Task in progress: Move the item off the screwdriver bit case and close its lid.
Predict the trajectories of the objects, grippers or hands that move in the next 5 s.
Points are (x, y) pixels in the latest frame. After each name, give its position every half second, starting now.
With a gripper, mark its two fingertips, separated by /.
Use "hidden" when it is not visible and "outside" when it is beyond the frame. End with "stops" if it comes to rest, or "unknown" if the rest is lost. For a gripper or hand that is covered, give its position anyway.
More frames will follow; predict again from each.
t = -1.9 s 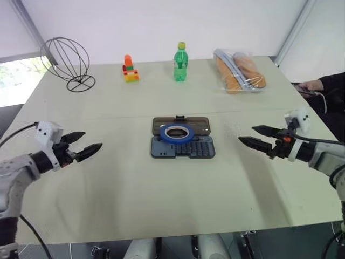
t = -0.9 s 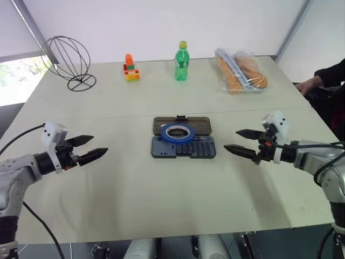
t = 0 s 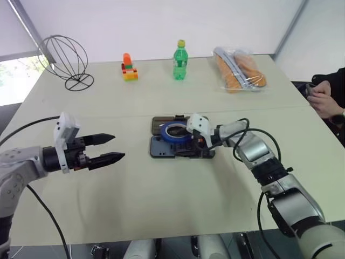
blue tape roll: (177, 133) (178, 131) (227, 108) (263, 115) (275, 125) stops
screwdriver bit case: (182, 138) (182, 134) (185, 133) (182, 132) (179, 132) (179, 132) (179, 132) (177, 141) (178, 142) (178, 148) (174, 155)
left gripper: (115, 137)/(125, 154) (112, 137)/(125, 152) (121, 136)/(133, 151) (129, 134)/(139, 151) (130, 133)/(140, 150) (127, 131)/(137, 148) (124, 130)/(134, 147) (121, 131)/(133, 147) (120, 130)/(133, 146) (119, 134)/(132, 150) (123, 134)/(135, 150)
right gripper: (178, 133)/(174, 154) (175, 136)/(173, 146) (221, 112)/(218, 120) (252, 115)/(249, 119) (256, 116)/(244, 126) (232, 114)/(221, 125) (209, 112)/(197, 125) (199, 116)/(196, 119) (201, 120)/(199, 122) (199, 121)/(197, 124) (199, 131)/(198, 134)

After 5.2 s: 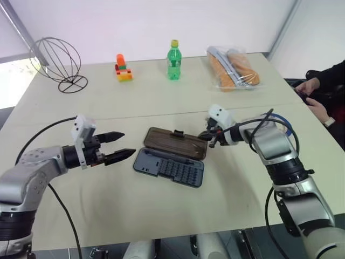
screwdriver bit case: (172, 158) (172, 158) (172, 158) (173, 158) (174, 162) (175, 168) (176, 168) (178, 168) (178, 168) (178, 168) (175, 168)
left gripper: (125, 134)/(136, 150) (126, 136)/(136, 152) (125, 140)/(134, 158) (124, 142)/(134, 160) (124, 142)/(134, 160) (125, 142)/(135, 159) (136, 148)/(144, 160) (153, 167)/(155, 173) (155, 181)/(154, 183) stops
right gripper: (199, 134)/(198, 138) (199, 135)/(196, 140) (203, 129)/(197, 141) (195, 134)/(195, 138) (194, 136)/(193, 139) (190, 134)/(189, 139) (190, 113)/(189, 127) (199, 105)/(194, 118) (201, 118)/(196, 127) (195, 138)/(194, 143) (193, 138)/(193, 141)

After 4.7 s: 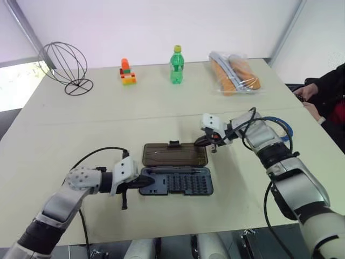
blue tape roll: (275, 130) (275, 130) (275, 130) (275, 130) (278, 130) (281, 130) (281, 130) (283, 130) (284, 131) (284, 131) (279, 130)
screwdriver bit case: (176, 169) (174, 167) (174, 166) (171, 168) (171, 168) (171, 168) (172, 179) stops
left gripper: (155, 180)/(154, 182) (157, 182)/(157, 184) (160, 182)/(158, 185) (150, 168)/(149, 172) (150, 156)/(149, 159) (150, 144)/(149, 147) (157, 175)/(156, 178) (160, 149)/(159, 152) (170, 142)/(169, 144) (176, 157)/(175, 159) (174, 163)/(172, 165)
right gripper: (195, 142)/(194, 145) (192, 136)/(192, 138) (194, 135)/(194, 138) (192, 138)/(192, 140) (193, 135)/(192, 143) (195, 131)/(192, 145) (211, 103)/(205, 121) (194, 161)/(191, 170) (179, 194)/(177, 197) (174, 195)/(173, 198) (172, 194)/(171, 197)

